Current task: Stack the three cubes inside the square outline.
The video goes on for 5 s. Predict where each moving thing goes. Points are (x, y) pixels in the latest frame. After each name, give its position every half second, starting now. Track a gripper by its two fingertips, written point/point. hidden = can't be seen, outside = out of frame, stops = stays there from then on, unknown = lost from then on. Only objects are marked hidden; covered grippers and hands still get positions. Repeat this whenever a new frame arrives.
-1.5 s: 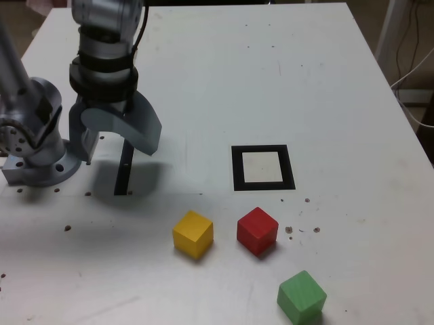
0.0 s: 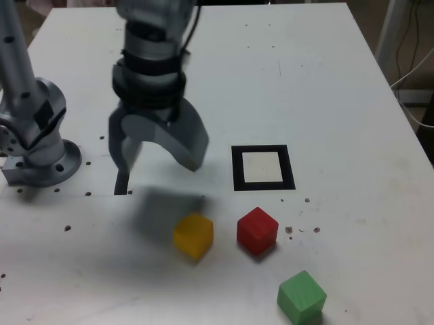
red cube: (257, 232) (257, 232) (257, 232) (257, 232) (257, 232) (257, 232) (257, 232) (256, 231) (254, 213) (257, 171) (256, 150)
gripper: (196, 181)/(133, 162) (243, 212)/(177, 185) (278, 233)/(213, 200) (295, 244)/(233, 204) (293, 252)/(241, 202) (288, 259)/(242, 214) (271, 246)/(249, 227) (266, 241)/(250, 227) (261, 227)/(244, 213) (270, 177)/(250, 172) (262, 152)/(244, 149)

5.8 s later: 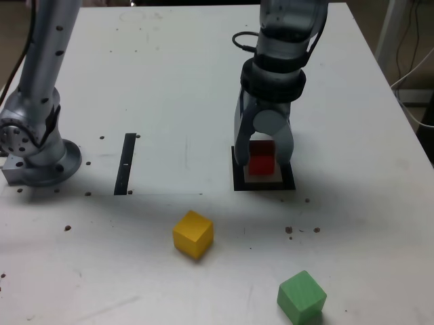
yellow cube: (193, 234) (193, 234) (193, 234) (193, 234) (193, 234) (193, 234) (193, 234) (193, 234) (198, 219) (205, 200) (212, 181)
gripper: (294, 165)/(249, 159) (303, 165)/(245, 157) (284, 145)/(222, 137) (250, 192)/(185, 172) (230, 229)/(165, 202) (229, 237)/(173, 197) (228, 258)/(176, 215) (211, 258)/(182, 234) (199, 248)/(183, 235) (198, 247)/(182, 234) (220, 197)/(201, 187)

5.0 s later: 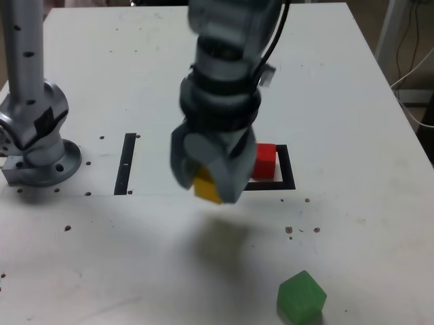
yellow cube: (212, 181) (245, 138) (258, 140) (263, 143) stops
gripper: (220, 197)/(201, 187) (256, 151)/(236, 146) (268, 149)/(248, 145) (297, 159)/(252, 150) (305, 159)/(244, 146) (300, 140)/(236, 125) (316, 177)/(250, 149) (329, 267)/(261, 221) outside/(266, 280) outside/(277, 288) outside/(273, 300)

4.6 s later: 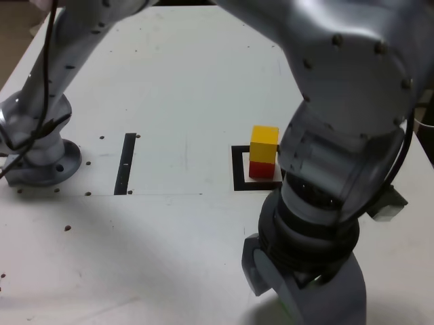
green cube: (302, 298) (302, 298) (302, 298) (291, 278) (279, 192) (261, 135) (258, 114) (264, 120) (267, 124) stops
gripper: outside/(276, 288) outside/(275, 300) (300, 316)/(283, 295) (299, 312)/(282, 291) (291, 198)/(270, 187) (269, 133)/(248, 128) (265, 127)/(245, 123) (295, 139)/(253, 131) (312, 141)/(248, 128) (294, 105)/(228, 97) (211, 109)/(147, 99)

